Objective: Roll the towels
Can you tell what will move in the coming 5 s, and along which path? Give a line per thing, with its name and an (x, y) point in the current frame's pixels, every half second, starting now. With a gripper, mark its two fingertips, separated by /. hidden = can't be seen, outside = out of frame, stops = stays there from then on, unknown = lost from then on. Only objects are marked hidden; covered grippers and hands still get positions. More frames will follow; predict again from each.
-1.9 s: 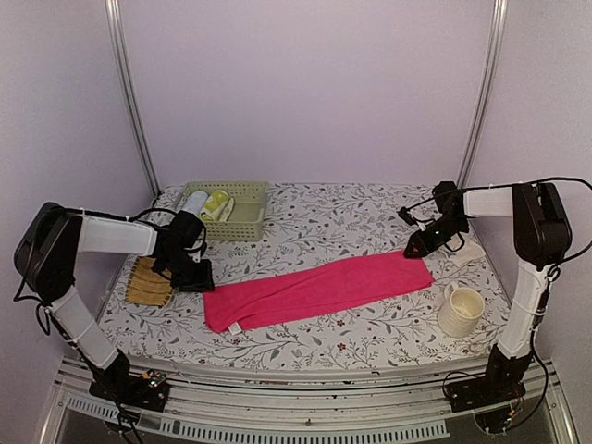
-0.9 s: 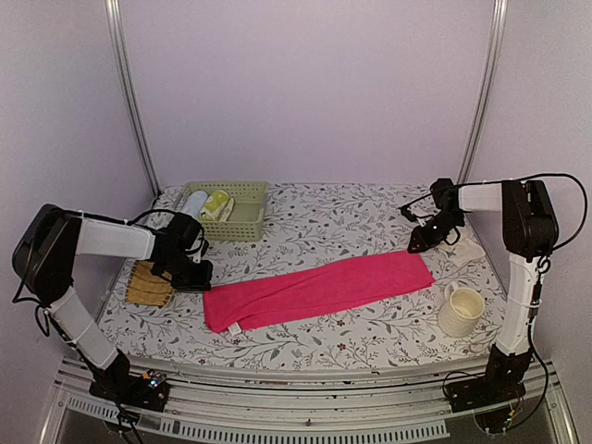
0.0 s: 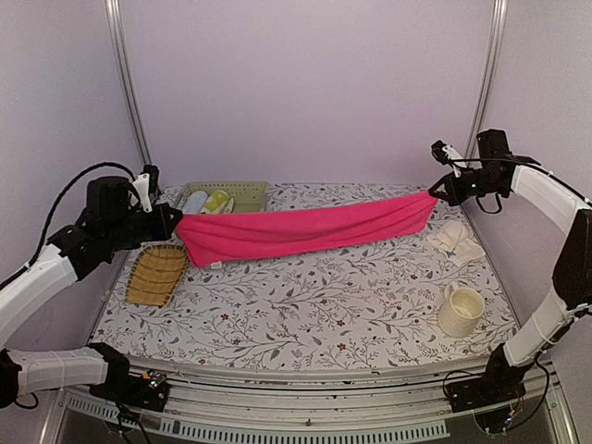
pink towel: (301, 230) (313, 264) (310, 266) (307, 269) (308, 274) (308, 277) (308, 277) (310, 278) (309, 284) stops
robot's left gripper: (180, 215)/(180, 215) (181, 237)/(181, 237) (187, 245)/(187, 244) (185, 258)/(185, 258) (192, 260)/(204, 256) (209, 266)/(216, 264) (212, 299)/(220, 298) (207, 309)/(216, 308) (205, 315)/(216, 314) (205, 302)/(218, 301) (203, 304)/(216, 303)
robot's right gripper: (431, 192)/(431, 191) (434, 218)/(435, 218) (429, 226)/(430, 226) (439, 242)/(440, 241) (410, 223)/(416, 221) (412, 237)/(419, 233) (400, 255)/(406, 252) (407, 263)/(413, 260) (415, 252)/(422, 248) (407, 245)/(415, 243) (401, 253)/(409, 249)

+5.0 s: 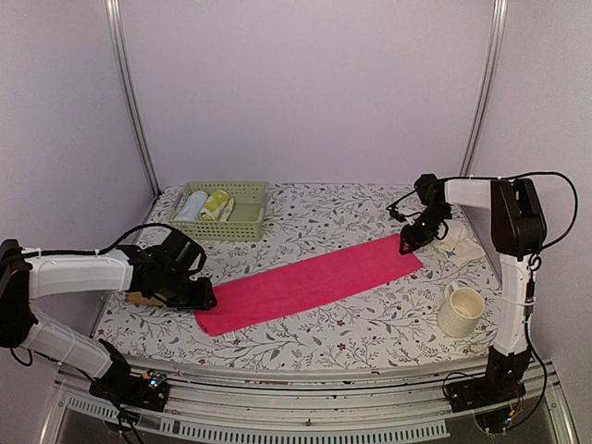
pink towel: (309, 284) (310, 284) (317, 282) (315, 282) (314, 281) (309, 283) (301, 285) (296, 287) (293, 289) stops
robot's left gripper: (203, 304)/(216, 303) (201, 302)/(214, 302) (201, 303)/(215, 303) (203, 307)/(217, 307) (207, 304)/(221, 304) (216, 302)/(228, 301) (225, 299)/(236, 299) (227, 299)/(238, 298) (224, 301)/(235, 300) (224, 302)/(235, 301) (209, 296)/(220, 295)
robot's right gripper: (401, 253)/(409, 249) (405, 252)/(408, 250) (429, 238)/(429, 238) (410, 234)/(410, 234) (374, 242)/(375, 242) (329, 258)/(329, 258) (283, 273)/(284, 274) (259, 279)/(259, 280) (247, 295)/(247, 295) (241, 288)/(242, 288) (236, 291)/(240, 293)

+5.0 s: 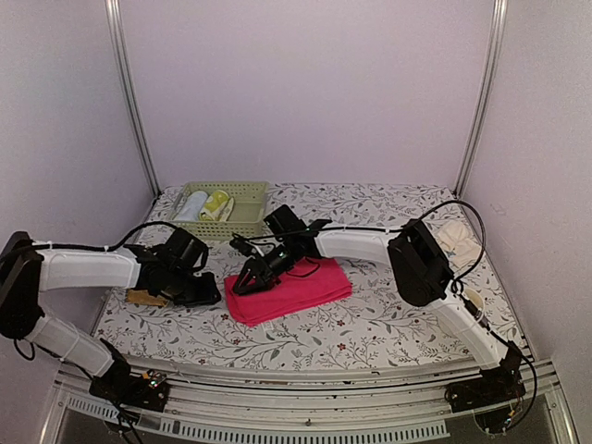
pink towel: (289, 289) (289, 289) (289, 290) (295, 291) (301, 295) (301, 304) (301, 313) (308, 303) (310, 299) (314, 298) (320, 297)
robot's left gripper: (210, 299)/(220, 298) (234, 276)/(244, 275) (245, 301)/(254, 301) (242, 300)/(251, 300) (245, 267)/(256, 268) (228, 290)/(237, 290) (239, 303)/(249, 303) (287, 265)/(297, 266) (273, 263)/(282, 266) (288, 326)/(295, 330) (308, 330)/(315, 334)
robot's right gripper: (235, 291)/(240, 294) (294, 236)/(298, 235) (309, 264)/(312, 262) (318, 267)/(322, 265) (331, 312)/(334, 309) (342, 285)/(344, 282) (355, 277)/(357, 275) (362, 271)/(365, 268) (349, 237)/(351, 235) (309, 267)/(312, 265) (311, 264)/(316, 261)

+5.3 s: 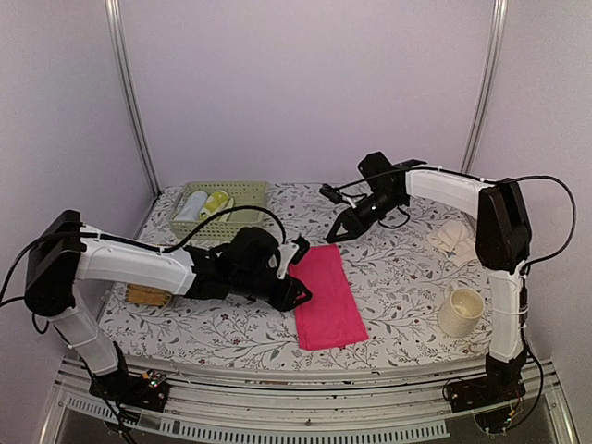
robot's left gripper: (301, 292)/(309, 296) (303, 273)/(307, 275) (297, 272)/(301, 273) (293, 254)/(299, 255) (295, 242)/(302, 243) (312, 225)/(321, 225) (342, 219)/(352, 221) (300, 284)/(314, 297) (313, 323)/(318, 341) (317, 332)/(320, 349) (323, 338)/(323, 340)
robot's right gripper: (327, 243)/(331, 240) (334, 269)/(339, 266) (343, 266)/(348, 263) (354, 248)/(359, 243) (352, 250)/(356, 245) (352, 254)/(356, 249) (352, 254)/(356, 249) (364, 271)/(366, 263) (367, 278)/(369, 267) (366, 282)/(368, 272) (369, 282)/(370, 271)

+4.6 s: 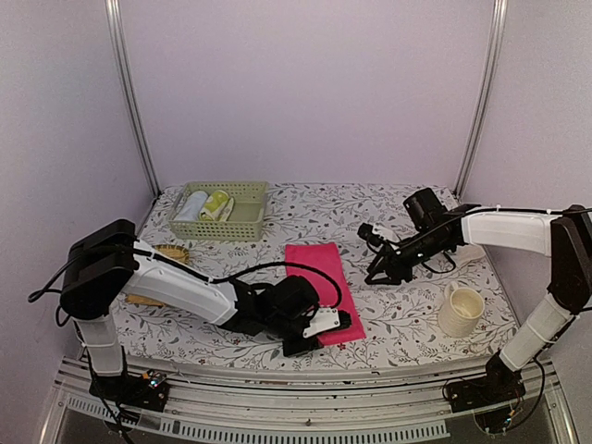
pink towel: (323, 295) (324, 296) (321, 297) (319, 297) (319, 297) (318, 297) (318, 297) (318, 297) (319, 300) (322, 301) (319, 307)
robot's left gripper: (319, 334)/(321, 347) (322, 333)/(323, 334) (322, 336)/(322, 336) (317, 335)/(318, 335) (308, 330)/(309, 331) (293, 322)/(298, 332) (317, 325)/(319, 342) (317, 329)/(318, 342) (323, 337)/(323, 340) stops
robot's right gripper: (366, 282)/(368, 272) (367, 300)/(366, 288) (349, 340)/(346, 323) (338, 340)/(337, 334) (334, 334)/(334, 333) (333, 334)/(333, 333) (334, 334)/(334, 334) (334, 335)/(334, 335) (358, 290)/(357, 283) (366, 329)/(365, 316) (341, 340)/(339, 325)

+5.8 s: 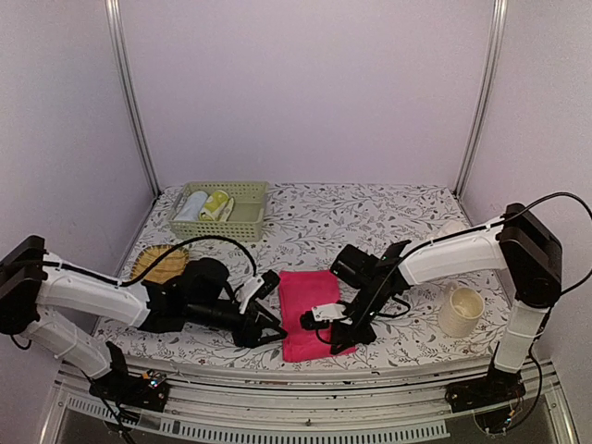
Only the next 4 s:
robot's left gripper: (280, 324)/(286, 336) (290, 339)/(296, 359) (314, 341)/(316, 359) (318, 342)/(319, 347) (324, 337)/(325, 340) (322, 334)/(323, 335) (320, 333)/(321, 333) (313, 326)/(317, 325) (271, 315)/(280, 327)
robot's right gripper: (333, 351)/(332, 349) (330, 347)/(330, 346) (331, 347)/(330, 346) (341, 326)/(340, 322) (375, 276)/(373, 265) (353, 336)/(349, 321) (332, 344)/(328, 328) (324, 336)/(322, 328) (319, 346)/(318, 342)

